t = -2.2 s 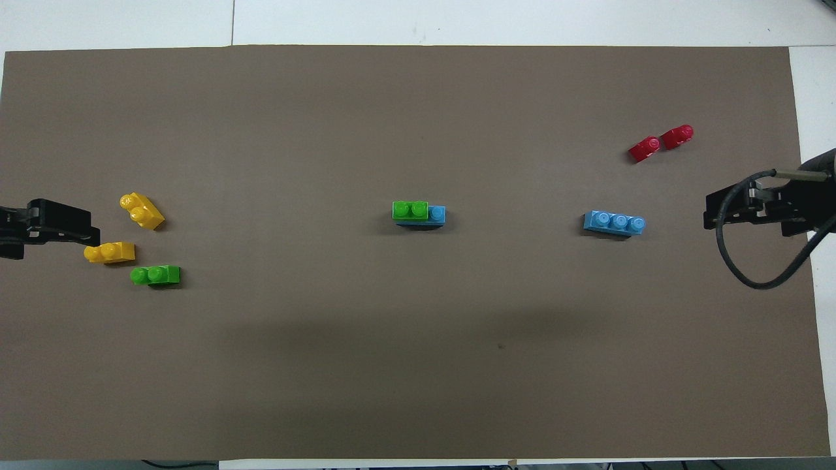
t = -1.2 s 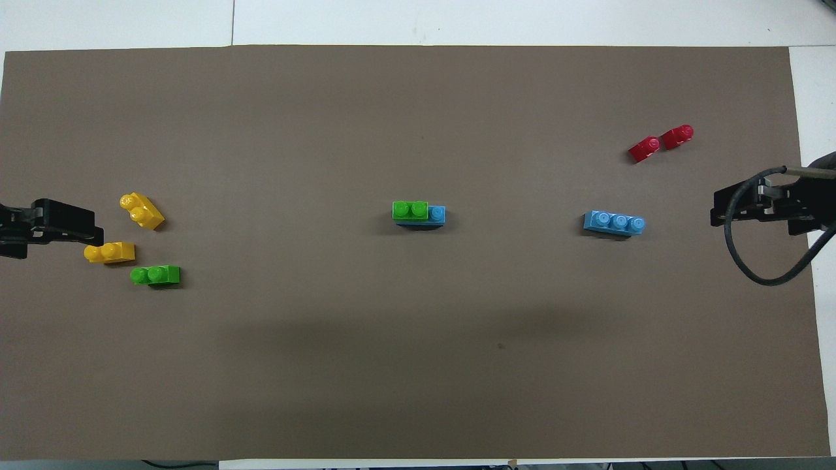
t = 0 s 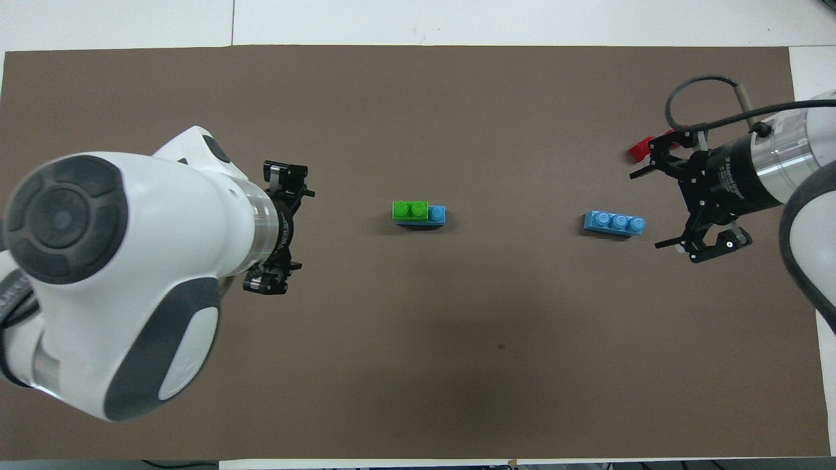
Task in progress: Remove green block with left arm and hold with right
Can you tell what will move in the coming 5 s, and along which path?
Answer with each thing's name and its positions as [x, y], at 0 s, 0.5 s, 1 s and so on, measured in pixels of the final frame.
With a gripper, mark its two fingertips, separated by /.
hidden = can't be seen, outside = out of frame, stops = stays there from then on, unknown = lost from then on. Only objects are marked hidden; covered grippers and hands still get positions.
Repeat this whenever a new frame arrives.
robot's left gripper: [303, 193]/[290, 258] [367, 210]/[361, 268] [387, 203]/[391, 256] [393, 184]/[398, 234] [394, 183]/[401, 231] [397, 179]/[404, 227] [397, 182]/[404, 229] [397, 182]/[404, 229] [397, 186]/[404, 233] stops
robot's right gripper: [664, 241]/[639, 179] [604, 231]/[588, 173] [571, 219]/[559, 164] [526, 213]/[519, 159] [506, 220]/[500, 169] [497, 224]/[492, 175] [476, 227]/[472, 180] [461, 229]/[458, 182] [452, 233]/[450, 188] [445, 233]/[444, 189] [436, 234]/[436, 190]

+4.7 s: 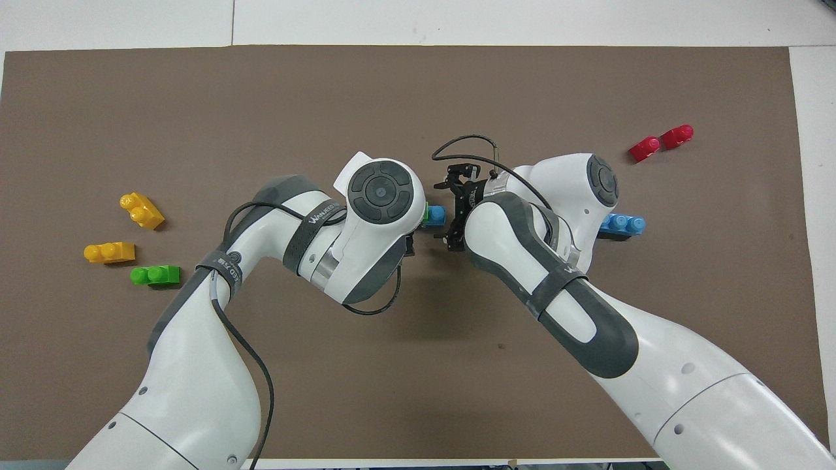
green block: [410, 210] [410, 210] [411, 210] [413, 210] [412, 209] [387, 201] [305, 200] [231, 217] [192, 230] [202, 228] [202, 227]
long blue block: [421, 215] [421, 215] [421, 214] [421, 213] [420, 212] [420, 210] [456, 191] [537, 166] [575, 153] stops
robot's left gripper: [399, 189]/[405, 236] [399, 190]/[405, 236] [399, 190]/[405, 236] [399, 193]/[405, 233] [402, 202]/[404, 218] [383, 190]/[386, 209] [292, 191]/[290, 212] [217, 197]/[207, 213] [192, 214]/[179, 227] [204, 213]/[191, 224] [206, 213]/[191, 223]
robot's right gripper: [438, 234]/[438, 188] [435, 235]/[435, 190] [432, 222]/[432, 204] [433, 221]/[433, 204] [433, 221]/[433, 204] [431, 219]/[431, 203] [450, 204]/[450, 187] [563, 165]/[561, 146] [586, 160]/[583, 143] [587, 162]/[585, 145] [586, 166]/[584, 150]

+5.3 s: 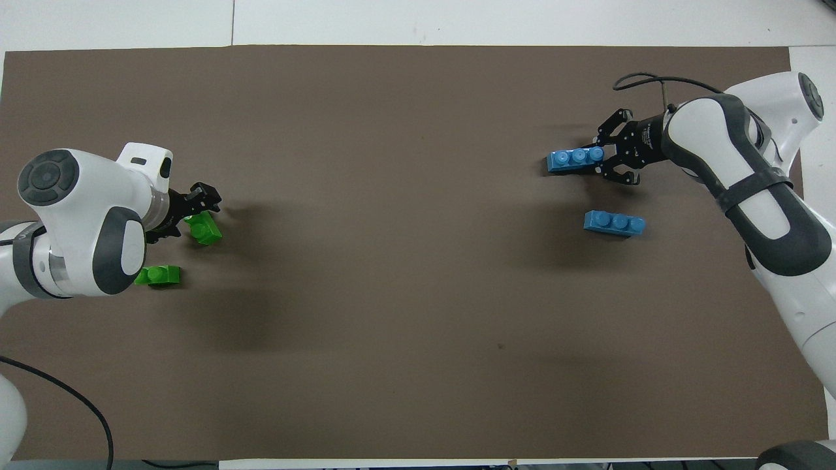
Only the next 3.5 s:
robot's left gripper: [212, 206]/[178, 228] [194, 190]/[151, 217] [152, 185]/[93, 204] [112, 217]/[42, 230] [102, 230]/[30, 245] stops
robot's right gripper: [586, 166]/[584, 150] [587, 170]/[584, 150] [597, 178]/[590, 133] [627, 172]/[616, 122] [687, 162]/[661, 108] [746, 187]/[695, 148] [775, 209]/[707, 195] [813, 211]/[737, 207]

